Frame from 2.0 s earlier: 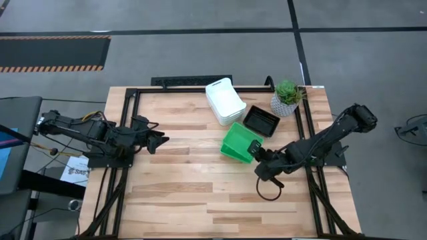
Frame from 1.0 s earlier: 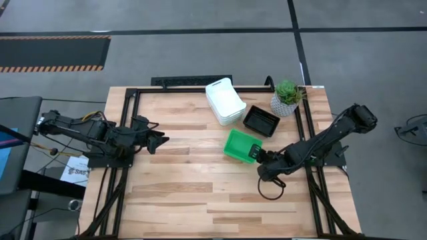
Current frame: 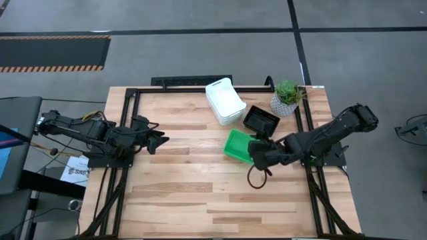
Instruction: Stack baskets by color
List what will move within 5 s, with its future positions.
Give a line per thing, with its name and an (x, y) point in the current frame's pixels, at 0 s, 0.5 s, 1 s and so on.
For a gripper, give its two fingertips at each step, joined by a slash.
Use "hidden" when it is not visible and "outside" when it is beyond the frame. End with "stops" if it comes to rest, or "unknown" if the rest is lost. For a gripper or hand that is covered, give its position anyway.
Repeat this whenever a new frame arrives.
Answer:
robot's right gripper: (249, 141)/(250, 135) (246, 135)/(248, 126) (245, 131)/(249, 121) (246, 127)/(250, 118) (245, 136)/(248, 126) (244, 139)/(247, 130) (246, 135)/(247, 131) (247, 134)/(247, 133) (245, 135)/(245, 135) (245, 136)/(245, 135) (246, 139)/(246, 137)

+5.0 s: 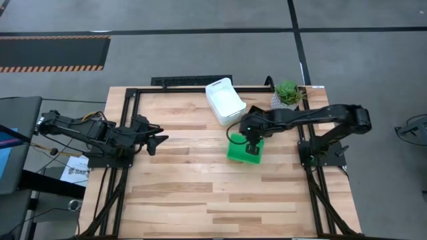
robot's right gripper: (246, 139)/(246, 137) (245, 140)/(246, 132) (249, 133)/(251, 123) (246, 141)/(248, 131) (242, 140)/(244, 131) (240, 136)/(242, 128) (244, 143)/(245, 135) (248, 144)/(249, 136) (261, 132)/(260, 121) (283, 136)/(280, 125) (273, 141)/(270, 132)

